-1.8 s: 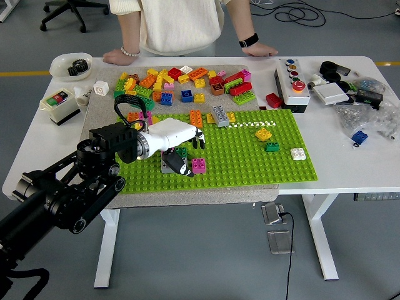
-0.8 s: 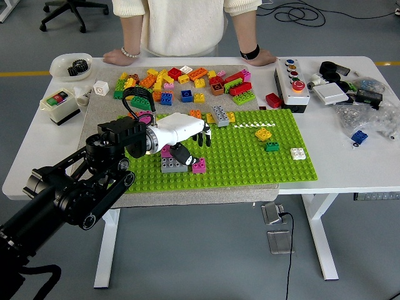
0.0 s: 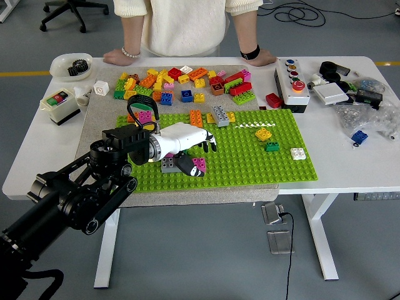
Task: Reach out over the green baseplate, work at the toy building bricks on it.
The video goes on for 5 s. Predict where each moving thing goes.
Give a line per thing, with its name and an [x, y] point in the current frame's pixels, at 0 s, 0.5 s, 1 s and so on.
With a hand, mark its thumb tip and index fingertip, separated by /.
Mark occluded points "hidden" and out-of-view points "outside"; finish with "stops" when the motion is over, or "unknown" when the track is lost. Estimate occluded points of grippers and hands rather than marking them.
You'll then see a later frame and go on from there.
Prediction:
pink square toy brick: [199, 166] [199, 166] [199, 166] [199, 166] [199, 166] [199, 165] [199, 166] [201, 159] [197, 153] [186, 151] [175, 151]
white and black robot hand: [203, 175]/[214, 151] [201, 177]/[212, 151] [199, 178]/[209, 151] [199, 175]/[207, 152] [199, 174]/[205, 155] [198, 171]/[203, 155] [199, 174]/[204, 157] [201, 168]/[205, 151] [197, 162]/[201, 145] [186, 160]/[189, 142] [176, 160]/[178, 142]

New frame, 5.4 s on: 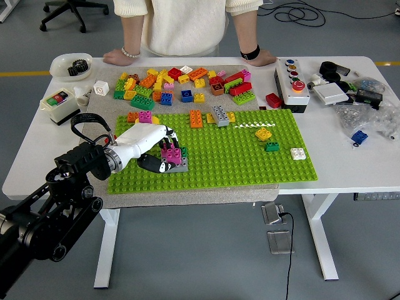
white and black robot hand: [174, 165]/[177, 148] [170, 166]/[172, 148] [170, 167]/[172, 150] [170, 168]/[171, 151] [169, 169]/[169, 151] [168, 167]/[167, 149] [168, 166]/[167, 147] [168, 165]/[166, 145] [167, 165]/[166, 146] [165, 164]/[165, 144] [158, 160]/[157, 138]

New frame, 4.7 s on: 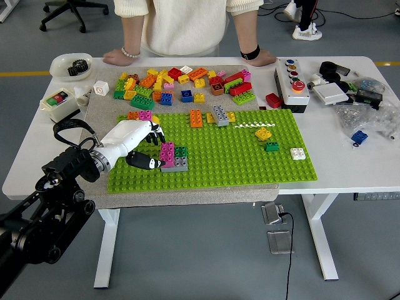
white and black robot hand: [164, 163]/[164, 142] [153, 157]/[152, 136] [156, 161]/[155, 140] [159, 160]/[158, 140] [156, 159]/[155, 138] [150, 155]/[149, 135] [162, 167]/[156, 144] [173, 176]/[164, 151] [178, 179]/[170, 153] [180, 180]/[171, 156] [179, 182]/[170, 157]

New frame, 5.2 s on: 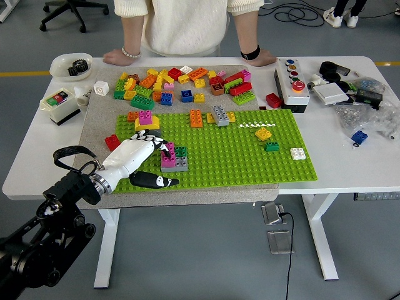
white and black robot hand: [179, 182]/[169, 157] [178, 181]/[169, 156] [177, 182]/[169, 157] [178, 184]/[170, 159] [178, 177]/[169, 151] [175, 157]/[165, 129] [169, 143]/[158, 114] stops
human hand on the left: [104, 56]/[104, 61] [104, 56]/[104, 61] [104, 56]/[104, 61] [105, 56]/[105, 61] [104, 56]/[104, 61] [104, 56]/[104, 61] [91, 41]/[87, 45] outside outside outside outside
human hand on the right: [269, 53]/[276, 59] [269, 53]/[276, 59] [269, 53]/[276, 59] [270, 53]/[277, 59] [269, 53]/[276, 59] [269, 53]/[276, 59] [217, 44]/[223, 48] [80, 54]/[87, 58] outside outside outside

